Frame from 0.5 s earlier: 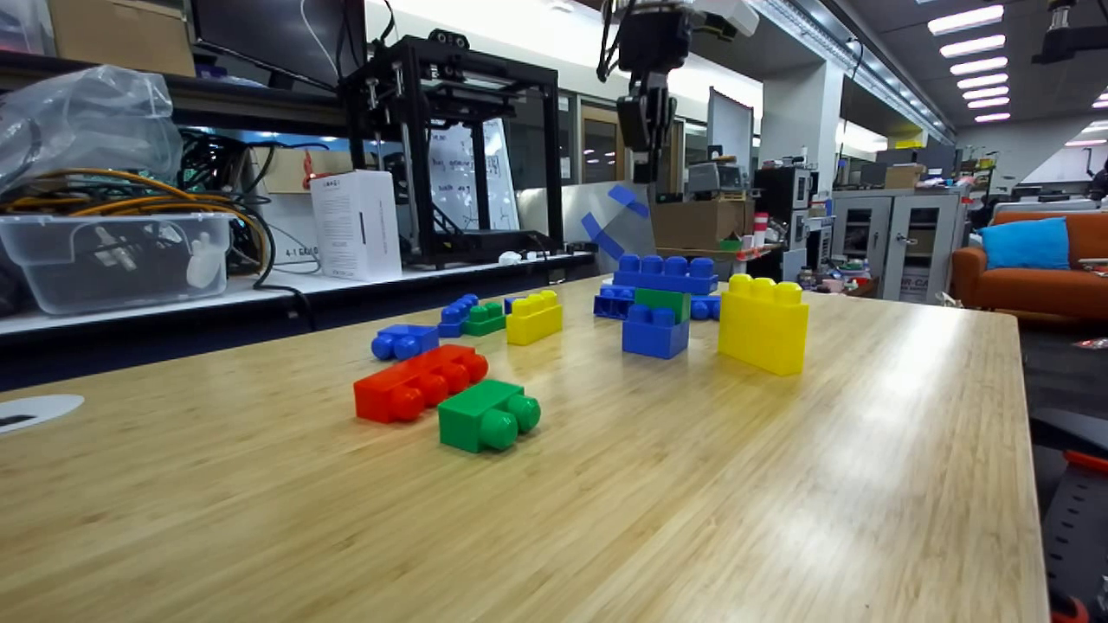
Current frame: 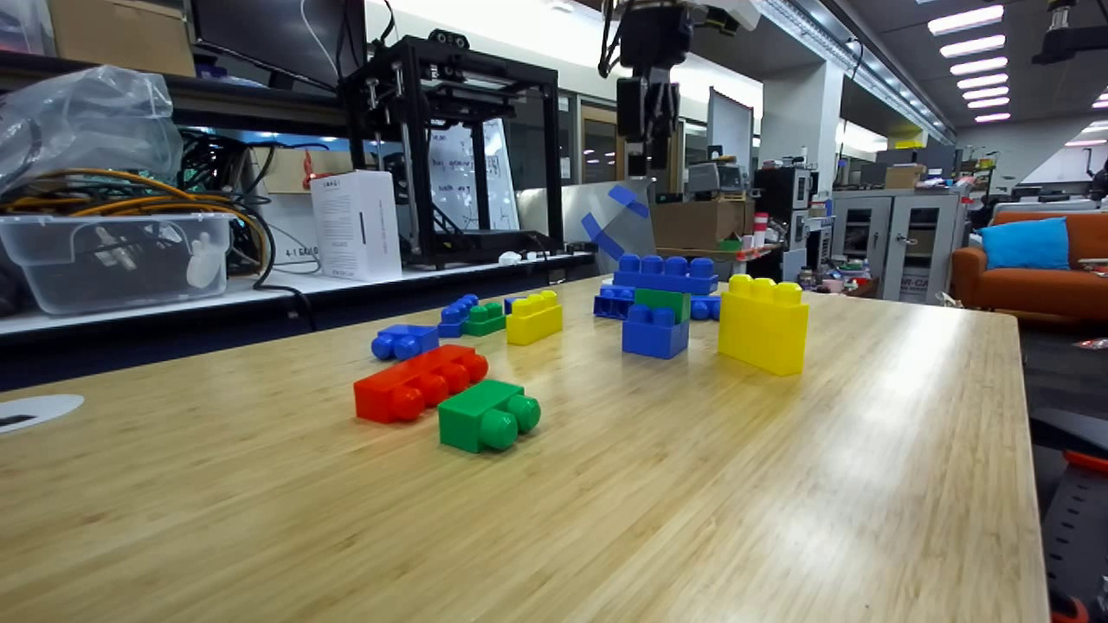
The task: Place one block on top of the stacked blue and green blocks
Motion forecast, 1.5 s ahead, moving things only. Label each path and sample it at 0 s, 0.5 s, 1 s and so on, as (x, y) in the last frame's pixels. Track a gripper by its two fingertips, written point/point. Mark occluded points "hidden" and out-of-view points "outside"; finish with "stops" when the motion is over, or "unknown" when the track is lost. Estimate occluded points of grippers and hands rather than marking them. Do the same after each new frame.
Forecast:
gripper: (656, 169)/(638, 175) (682, 161)/(655, 163) (703, 157)/(676, 158) (709, 158)/(681, 158)

